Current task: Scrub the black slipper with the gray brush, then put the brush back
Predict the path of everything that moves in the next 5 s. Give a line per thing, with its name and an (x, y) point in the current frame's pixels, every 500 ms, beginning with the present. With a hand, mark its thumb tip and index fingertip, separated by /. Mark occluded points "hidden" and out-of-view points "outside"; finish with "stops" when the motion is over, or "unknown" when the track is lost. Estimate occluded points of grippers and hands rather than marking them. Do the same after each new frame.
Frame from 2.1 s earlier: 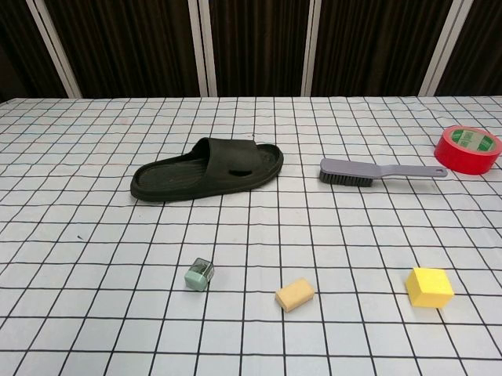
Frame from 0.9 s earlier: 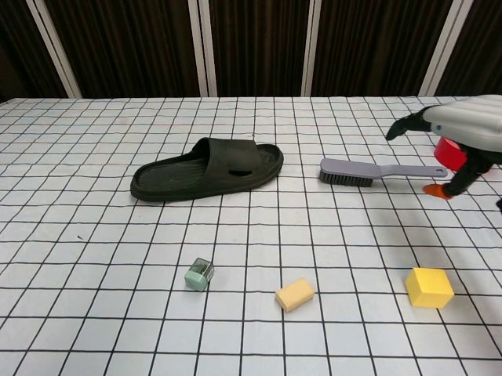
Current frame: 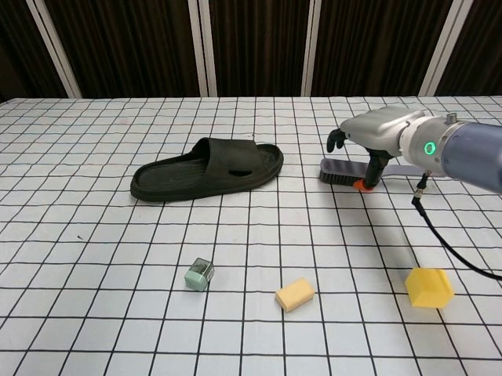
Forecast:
gray brush: (380, 172) (380, 172) (380, 172) (379, 172) (379, 172) (378, 173) (373, 173) (371, 166) (356, 146) (317, 130) (270, 123)
left robot hand: outside outside outside outside outside outside outside outside (0, 192)/(8, 124) (29, 194)/(73, 127) (86, 207)/(128, 157)
right robot hand: (355, 184)/(329, 151) (347, 181)/(325, 152) (351, 180)/(329, 151) (352, 181)/(338, 160) (353, 180)/(341, 163) (351, 181)/(339, 164) (345, 182)/(334, 163) (343, 175)/(331, 155) (328, 156)/(317, 135) (291, 138)/(278, 117) (243, 130)/(232, 109)

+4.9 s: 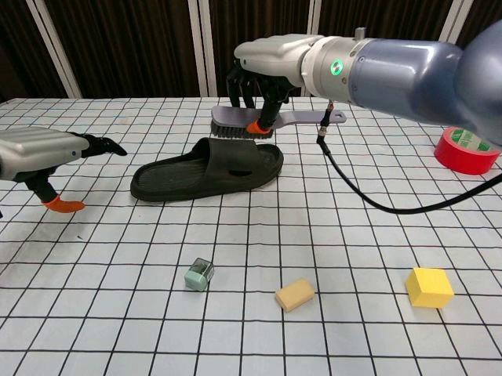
gray brush: (275, 121) (252, 128) (241, 136) (231, 141) (221, 141) (230, 145) (252, 145) (246, 148) (231, 154) (255, 151) (283, 141)
black slipper: (207, 171) (207, 171) (206, 171) (202, 172) (199, 170) (197, 170) stops
left robot hand: (83, 205)/(125, 154) (96, 216)/(139, 170) (100, 218)/(142, 173) (98, 220)/(139, 174) (97, 221)/(137, 175) (97, 221)/(135, 175) stops
right robot hand: (248, 128)/(236, 107) (224, 136)/(214, 115) (213, 143)/(203, 122) (204, 147)/(193, 127) (193, 147)/(184, 126) (201, 150)/(192, 129) (222, 150)/(214, 130) (216, 154)/(208, 134) (201, 162)/(192, 140) (223, 157)/(216, 137) (252, 145)/(246, 125)

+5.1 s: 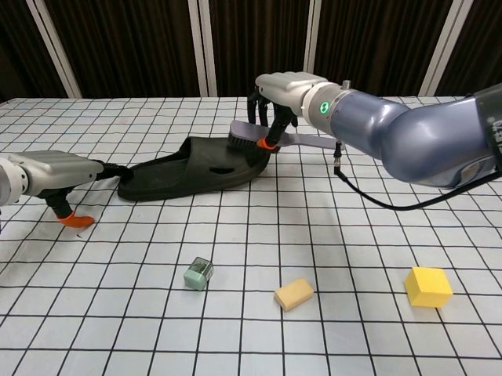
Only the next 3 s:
gray brush: (288, 139) (296, 116) (420, 156) (428, 183) (424, 199) (413, 193) (410, 193)
left robot hand: (93, 220)/(132, 175) (91, 206)/(138, 137) outside outside outside outside outside
right robot hand: (258, 143)/(252, 123) (269, 121)/(263, 97) (388, 164)/(377, 143) (395, 193)/(384, 170) (391, 208)/(379, 186) (394, 194)/(366, 170) (411, 182)/(375, 142)

